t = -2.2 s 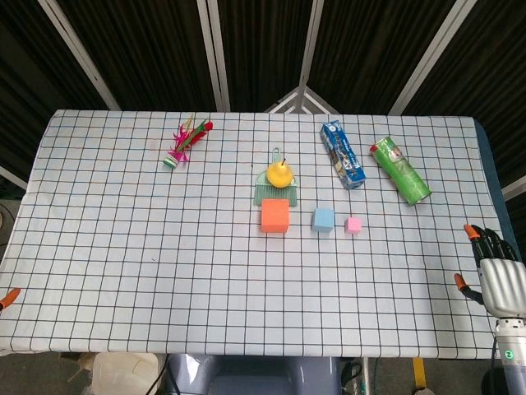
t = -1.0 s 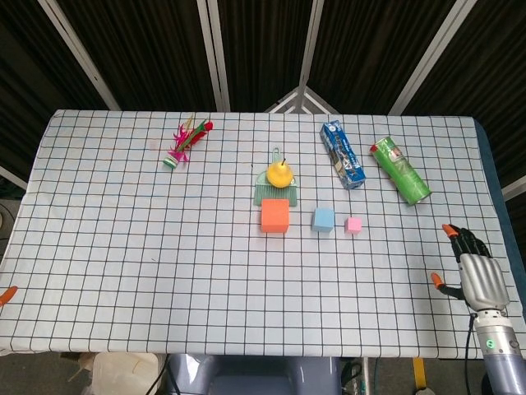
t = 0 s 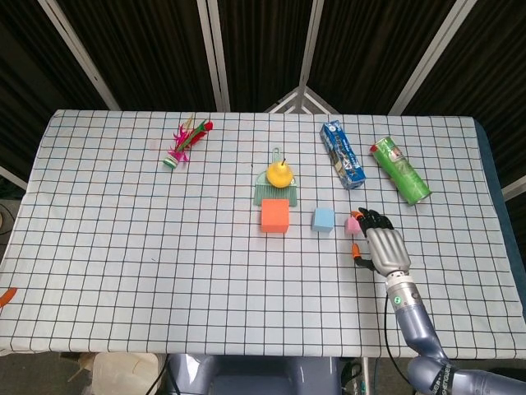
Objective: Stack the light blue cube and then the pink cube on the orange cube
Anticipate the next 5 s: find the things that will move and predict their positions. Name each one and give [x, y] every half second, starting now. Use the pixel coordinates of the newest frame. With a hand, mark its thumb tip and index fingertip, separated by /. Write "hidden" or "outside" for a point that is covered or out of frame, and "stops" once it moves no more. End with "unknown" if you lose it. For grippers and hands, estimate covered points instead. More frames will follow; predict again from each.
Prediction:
light blue cube: [323, 220] [323, 220] [323, 220] [323, 220] [323, 220] [323, 220] [323, 220] [323, 220] [323, 217] [322, 209] [314, 202]
right robot hand: [355, 245]/[353, 213] [345, 243]/[344, 207] [337, 242]/[336, 200] [329, 241]/[330, 194] [322, 240]/[327, 195] [321, 234]/[325, 195] [321, 233]/[325, 199] [322, 231]/[326, 203] [323, 226]/[326, 202] [322, 218]/[324, 194] [315, 211]/[316, 187]

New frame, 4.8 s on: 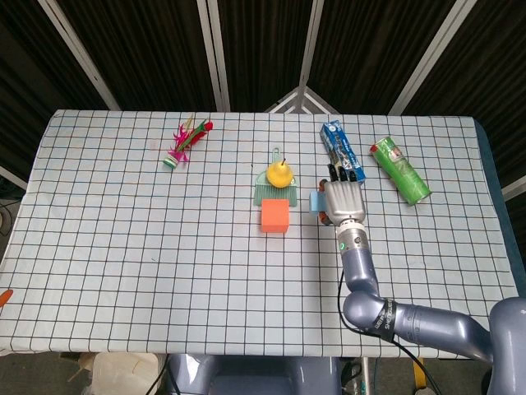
light blue cube: [321, 203] [304, 199] [303, 201] [288, 207] [282, 207] [275, 206] stops
right robot hand: [321, 213]/[322, 188] [306, 209]/[307, 185] [304, 212]/[307, 187] [293, 219]/[292, 192] [285, 218]/[286, 192] [278, 216]/[277, 190] [275, 218]/[275, 193] [273, 218]/[272, 193] [271, 217]/[271, 193] [275, 219]/[274, 192] [276, 222]/[275, 187]

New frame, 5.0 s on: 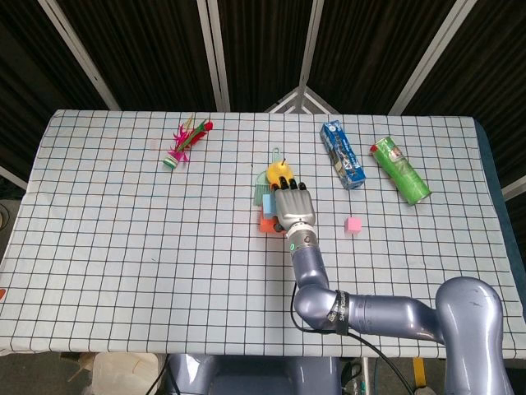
right robot hand: [276, 222]/[275, 187] [278, 225]/[276, 185] [295, 228]/[292, 181] [323, 235]/[320, 186] [336, 243]/[334, 197] [343, 241]/[340, 207] [346, 242]/[344, 215] [344, 239]/[344, 212] [345, 238]/[345, 213] stops

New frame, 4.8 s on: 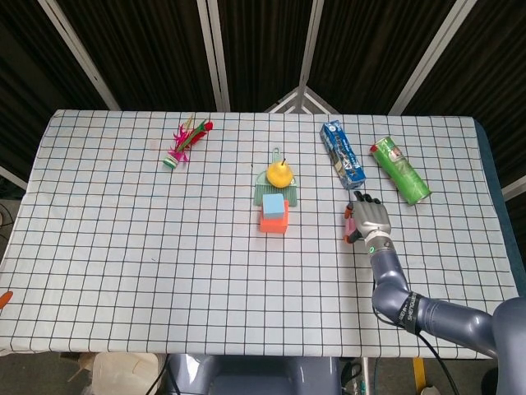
pink cube: [353, 225] [353, 225] [354, 225] [354, 223] [353, 216] [348, 197] [331, 191] [311, 194] [297, 195] [284, 197] [273, 199]
right robot hand: [346, 238]/[347, 216] [348, 235]/[349, 216] [350, 233]/[352, 216] [352, 231]/[353, 214] [351, 223]/[351, 206] [346, 205]/[346, 187] [328, 199]/[329, 181] [307, 202]/[308, 182] [293, 204]/[295, 184] [280, 207]/[282, 186] [270, 208]/[272, 188]

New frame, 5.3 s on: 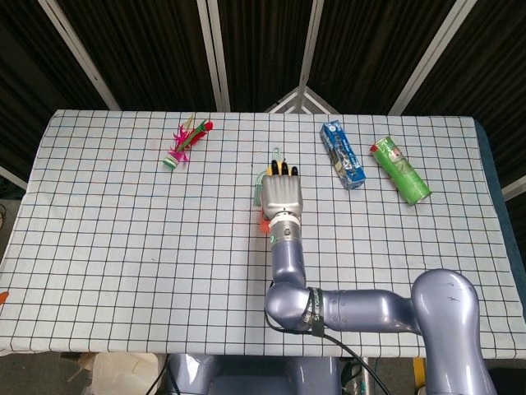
right robot hand: [265, 207]/[267, 188] [267, 207]/[269, 186] [272, 205]/[273, 184] [275, 205]/[276, 184] [275, 207]/[276, 186] [273, 209]/[274, 188] [271, 209]/[273, 188] [270, 209]/[271, 188] [270, 210]/[270, 188] [270, 212]/[270, 184] [271, 215]/[270, 176]

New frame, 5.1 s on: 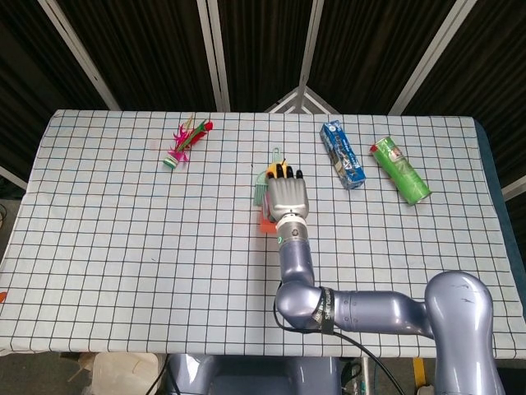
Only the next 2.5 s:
right robot hand: [271, 216]/[270, 175] [274, 223]/[270, 177] [294, 218]/[290, 167] [363, 226]/[362, 171] [402, 258]/[400, 203] [441, 286]/[445, 233]

